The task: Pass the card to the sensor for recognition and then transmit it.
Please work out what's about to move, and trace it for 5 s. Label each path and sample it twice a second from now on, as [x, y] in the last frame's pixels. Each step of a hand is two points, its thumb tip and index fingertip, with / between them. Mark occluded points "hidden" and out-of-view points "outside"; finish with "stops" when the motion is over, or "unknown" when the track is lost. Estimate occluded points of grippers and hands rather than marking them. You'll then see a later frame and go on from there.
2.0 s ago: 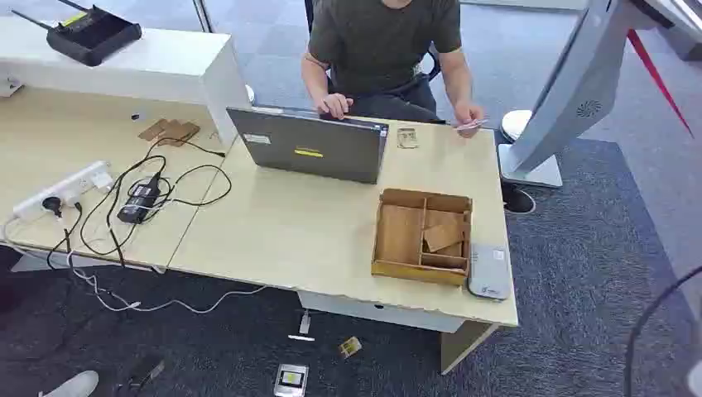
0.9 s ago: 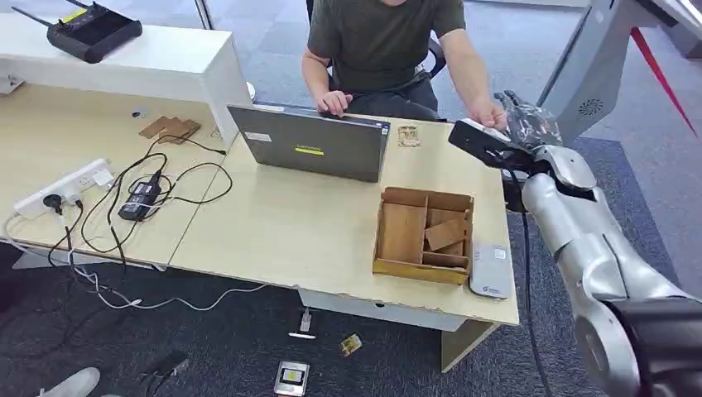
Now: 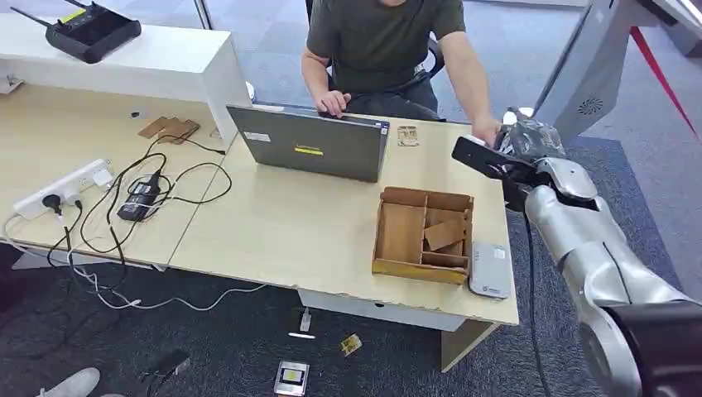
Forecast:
white card: [489, 146] hidden hidden hidden hidden hidden [485, 249] [486, 245] [521, 179] [513, 121] [480, 119]
robot hand: [491, 150]/[497, 137] [505, 155]/[512, 140] [535, 166]/[543, 151] [535, 220]/[544, 209] [530, 244]/[537, 231] [509, 250]/[517, 236] [495, 252]/[503, 240] [493, 250]/[500, 238] [524, 185]/[531, 171] [518, 129]/[527, 94] [488, 124]/[499, 79]
human hand on the right: [483, 143]/[495, 145] [451, 147]/[458, 152] [444, 145]/[452, 151] [440, 144]/[446, 151] [441, 143]/[446, 151] [442, 141]/[446, 151] [442, 141]/[446, 151] [441, 141]/[446, 151] [441, 141]/[445, 151] [441, 103]/[461, 129] [445, 97]/[467, 119]

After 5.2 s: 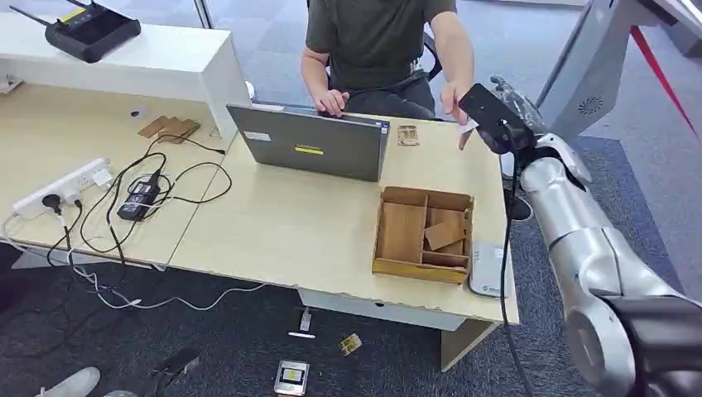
white card: [471, 124] [451, 129] [432, 135] stops
brown wooden card: [444, 235] [444, 235] [444, 235] [444, 235] [444, 235] [444, 235] [444, 235] [442, 235] [441, 235] [445, 207] [453, 161]
robot hand: [479, 127]/[490, 83] [499, 140]/[520, 83] [518, 152]/[551, 82] [512, 204]/[546, 132] [486, 241]/[513, 175] [454, 274]/[472, 216] [440, 285]/[453, 234] [439, 280]/[448, 237] [438, 276]/[443, 239] [444, 240]/[447, 209] [455, 184]/[457, 158]
human hand on the right: [448, 111]/[464, 123] [437, 115]/[448, 127] [426, 118]/[431, 132] [427, 132]/[433, 143] [427, 135]/[433, 146] [425, 135]/[433, 146] [425, 135]/[433, 146] [425, 134]/[434, 146] [425, 134]/[434, 146] [425, 126]/[434, 136] [424, 112]/[434, 120]

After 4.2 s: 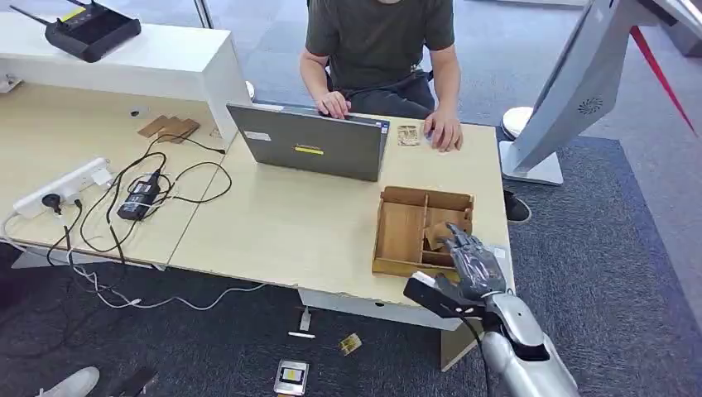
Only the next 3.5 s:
brown wooden card: [441, 235] [448, 189] [456, 143] [463, 97] [452, 95] [442, 93] [440, 107] [443, 132]
robot hand: [438, 274]/[441, 240] [449, 218]/[451, 189] [460, 162]/[461, 138] [471, 105]/[472, 87] [468, 107]/[485, 76] [465, 109]/[499, 66] outside outside
human hand on the right: [426, 134]/[434, 146] [425, 120]/[434, 130] [424, 107]/[434, 114] [423, 93]/[434, 98] [427, 93]/[436, 99] [432, 93]/[437, 101] [435, 106]/[441, 114] [439, 126]/[448, 134]

